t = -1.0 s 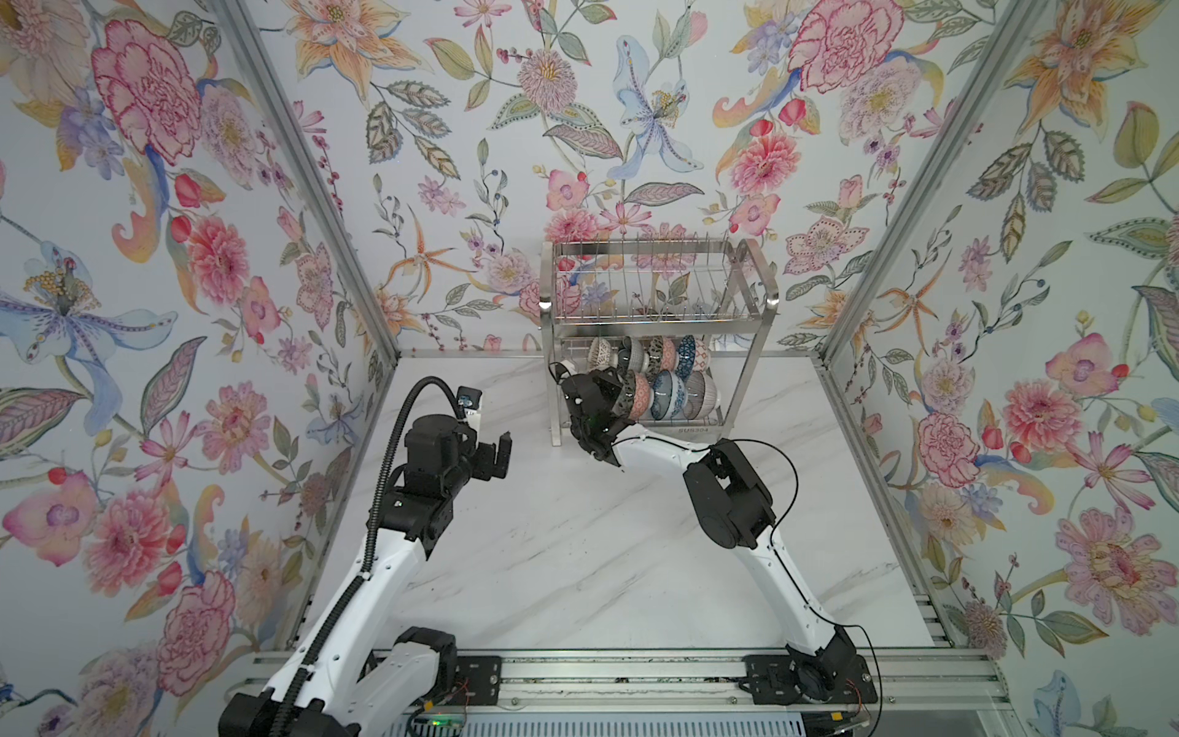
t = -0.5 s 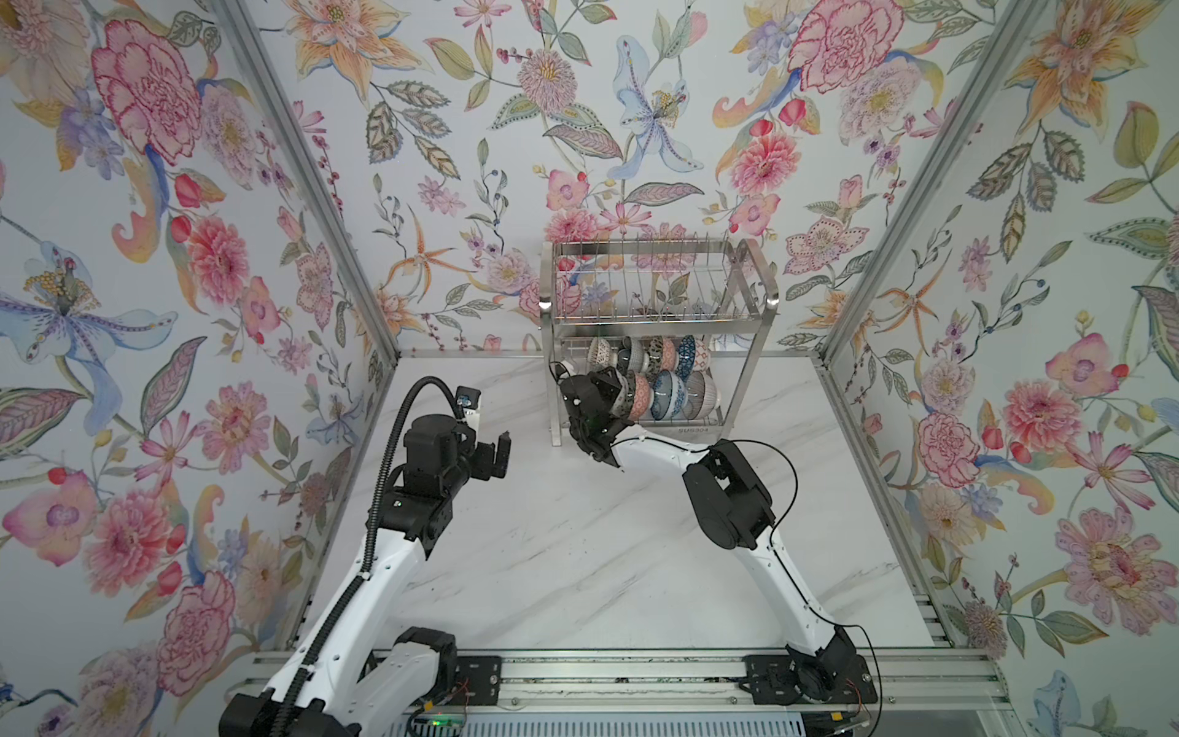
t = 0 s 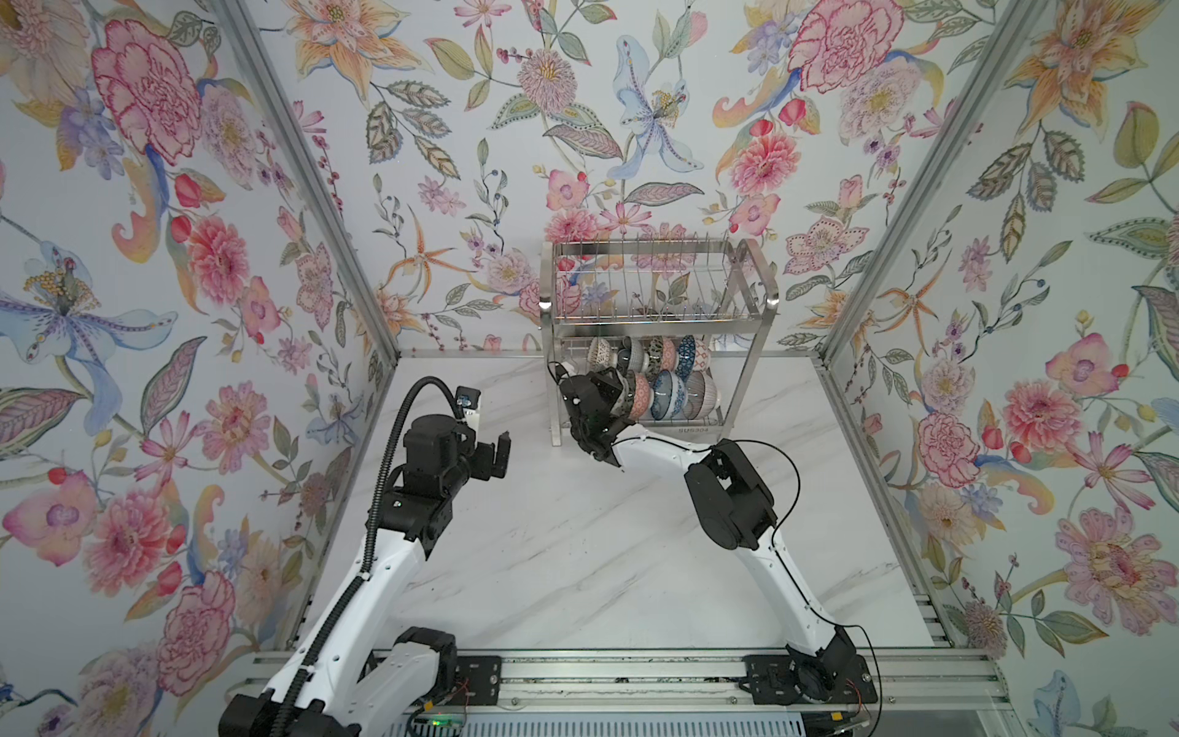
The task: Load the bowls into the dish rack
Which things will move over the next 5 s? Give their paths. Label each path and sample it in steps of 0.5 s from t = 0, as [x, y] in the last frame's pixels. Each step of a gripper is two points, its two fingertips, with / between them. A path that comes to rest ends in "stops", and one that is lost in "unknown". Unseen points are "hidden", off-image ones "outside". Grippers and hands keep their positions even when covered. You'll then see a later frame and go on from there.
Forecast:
metal two-tier dish rack: [656, 339] [656, 339] [656, 339] [656, 339] [656, 339] [656, 339] [662, 343] [672, 352] [682, 371] stops
robot's right gripper: [606, 378]/[611, 368] [606, 379]/[612, 368] [604, 382]/[612, 368] [597, 371]/[606, 358] [593, 373]/[603, 360] [589, 377]/[600, 363] [587, 400]/[610, 369] [608, 417]/[634, 383] [701, 436]/[748, 418] [724, 454]/[773, 444] [670, 477]/[709, 445]

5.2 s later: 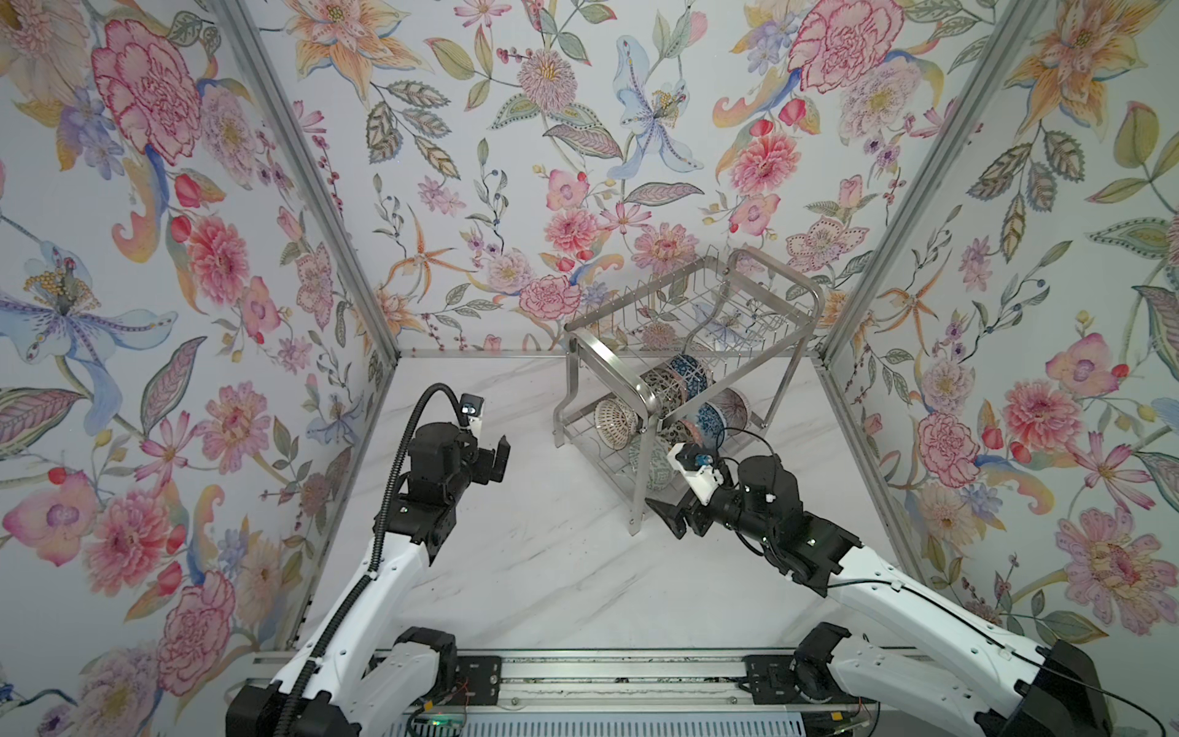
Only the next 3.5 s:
metal two-tier dish rack: [683, 376] [670, 370] [664, 359] [660, 344] stops
pale green patterned bowl: [650, 461] [632, 450] hidden hidden hidden [602, 407] stops
robot's left gripper: [452, 426]/[503, 439] [452, 426]/[502, 440] [451, 426]/[502, 440] [451, 427]/[502, 441] [452, 427]/[502, 441] [452, 427]/[502, 441] [435, 433]/[487, 438] [427, 462]/[475, 463]
robot's right gripper: [647, 500]/[679, 460] [604, 486]/[634, 450] [566, 449]/[600, 420] [544, 403]/[580, 383] [558, 412]/[594, 389] [631, 414]/[674, 390] [739, 457]/[789, 452] [746, 454]/[794, 452]

